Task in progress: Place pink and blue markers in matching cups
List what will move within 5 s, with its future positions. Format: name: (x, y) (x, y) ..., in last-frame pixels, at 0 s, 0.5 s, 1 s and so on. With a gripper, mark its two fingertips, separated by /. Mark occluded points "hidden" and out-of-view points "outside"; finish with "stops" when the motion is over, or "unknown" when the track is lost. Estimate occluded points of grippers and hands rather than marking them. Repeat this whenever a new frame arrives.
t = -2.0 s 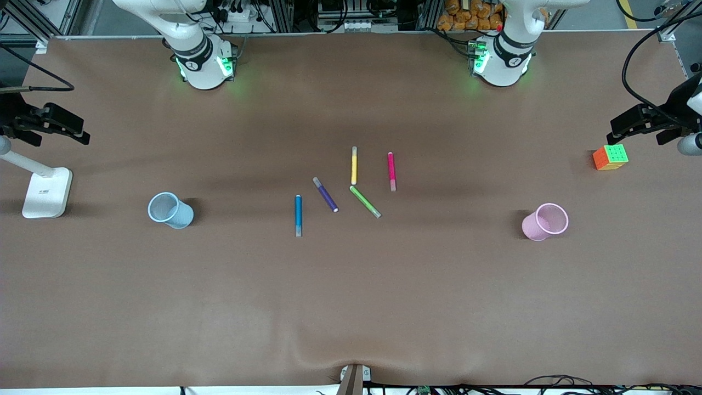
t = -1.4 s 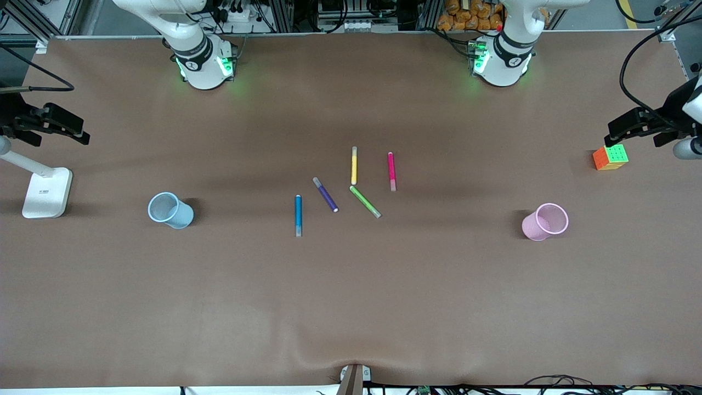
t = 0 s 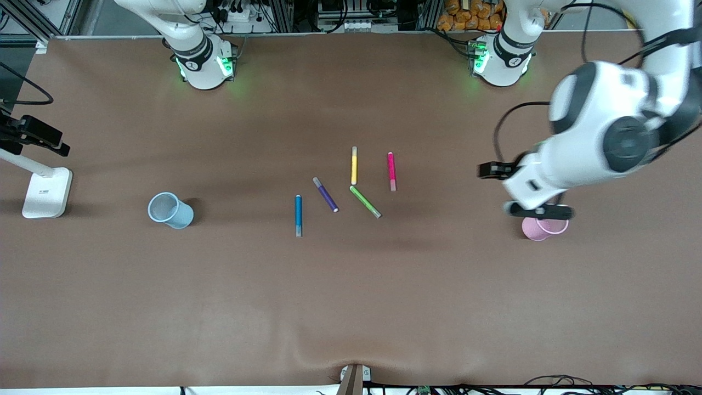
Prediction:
pink marker: (392, 171) (392, 171) (392, 171) (392, 171) hidden hidden hidden hidden (404, 172) (442, 186) hidden
robot's left gripper: (485, 177)/(522, 179) (435, 181)/(470, 180) (403, 178)/(435, 176) (390, 181)/(420, 177) (385, 185)/(408, 182) (387, 187)/(405, 185) (387, 188)/(400, 186) (391, 188)/(396, 188) (406, 190)/(411, 189) (450, 205)/(455, 204) (498, 218)/(504, 216)
robot's right gripper: (22, 151)/(67, 152) (31, 152)/(75, 152) (54, 153)/(98, 150) (39, 159)/(84, 158) (12, 182)/(57, 185) (5, 183)/(49, 187) (14, 182)/(58, 185) (42, 179)/(86, 179) (98, 191)/(142, 185) (138, 207)/(179, 200) (163, 208)/(204, 203)

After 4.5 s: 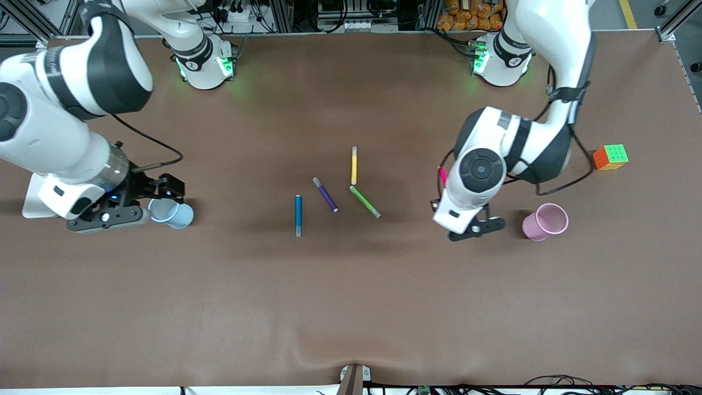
pink marker: (444, 187) hidden hidden hidden hidden hidden hidden hidden hidden (547, 224) (547, 224)
robot's left gripper: (453, 206)/(458, 205) (501, 219)/(508, 217) (543, 222)/(549, 220) (569, 238)/(575, 235) (573, 246)/(578, 242) (566, 242)/(570, 238) (556, 249)/(579, 230) (553, 258)/(584, 237) (556, 260)/(593, 243) (559, 257)/(599, 245) (552, 228)/(592, 218)
robot's right gripper: (140, 207)/(180, 200) (164, 208)/(205, 203) (168, 209)/(208, 204) (163, 210)/(204, 205) (166, 208)/(207, 203) (165, 205)/(206, 200) (170, 202)/(211, 196) (186, 210)/(225, 204) (207, 228)/(242, 221) (230, 231)/(262, 225) (260, 239)/(290, 237)

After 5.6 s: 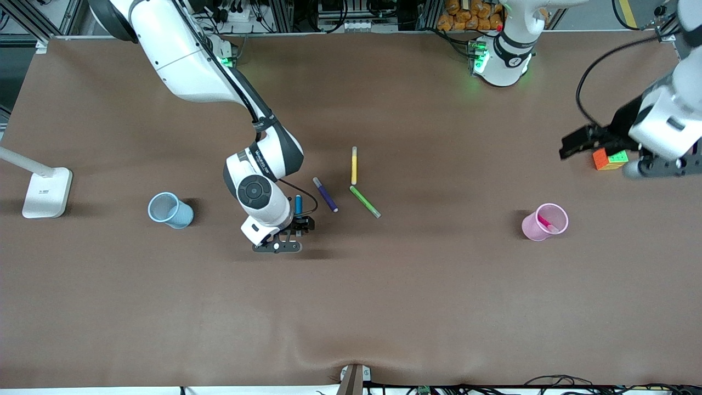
blue marker: (298, 215) (298, 215) (298, 215) (297, 218) (248, 234) (213, 234) (187, 227) (160, 220) (160, 218) (158, 206) (164, 205)
robot's left gripper: (565, 155)/(607, 152) (591, 118)/(635, 115) (593, 140)/(638, 136) (594, 146)/(640, 142) (593, 147)/(638, 143) (606, 148)/(651, 142) (620, 142)/(666, 135) (624, 141)/(670, 134) (623, 141)/(671, 137) (620, 142)/(668, 141) (617, 141)/(665, 140)
robot's right gripper: (276, 230)/(305, 230) (281, 226)/(305, 226) (286, 229)/(305, 229) (293, 232)/(298, 232) (252, 255)/(257, 254) (190, 255)/(196, 253) (167, 245)/(172, 241) (171, 235)/(175, 230) (169, 230)/(171, 223) (164, 208)/(165, 201) (170, 206)/(170, 200)

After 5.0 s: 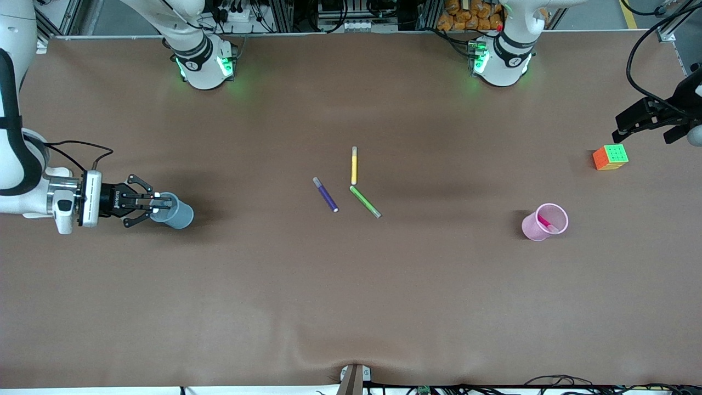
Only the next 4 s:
robot's right gripper: (170, 206)/(171, 200) (171, 207)/(172, 199) (158, 218)/(162, 189) (125, 222)/(139, 193) (97, 217)/(126, 198) (81, 191)/(119, 183) (56, 156)/(97, 152) (47, 119)/(89, 121) (43, 115)/(85, 117)

